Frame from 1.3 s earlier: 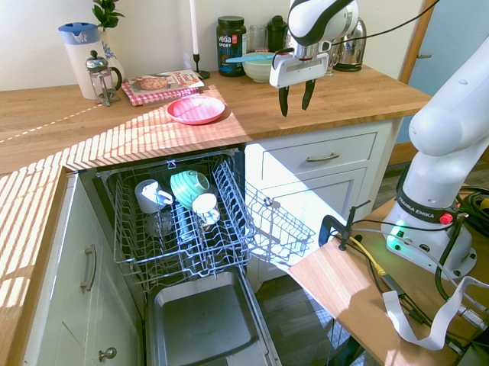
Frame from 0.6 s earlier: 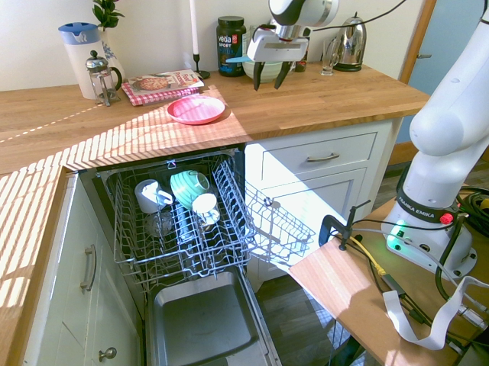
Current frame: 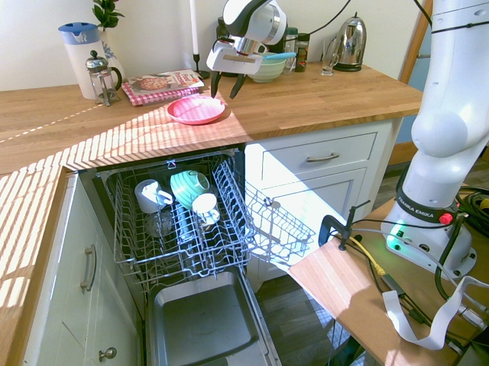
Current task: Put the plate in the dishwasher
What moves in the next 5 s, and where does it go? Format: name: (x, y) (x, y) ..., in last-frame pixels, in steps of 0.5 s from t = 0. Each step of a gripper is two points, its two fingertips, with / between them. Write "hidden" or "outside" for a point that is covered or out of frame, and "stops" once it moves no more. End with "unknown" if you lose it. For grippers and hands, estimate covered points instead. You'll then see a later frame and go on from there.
pink plate: (196, 110) (194, 111) (191, 112) (186, 114) (184, 115) (181, 106) (164, 107) (146, 170) (148, 207) (162, 221) (169, 233)
robot gripper: (213, 98)/(231, 98) (204, 103)/(222, 102) (198, 107)/(215, 104) (198, 110)/(210, 106) (202, 110)/(208, 107) (198, 97)/(201, 94) (173, 90)/(175, 87) (135, 156)/(137, 152) (129, 198)/(131, 193) (139, 216)/(142, 211) (141, 220)/(139, 208)

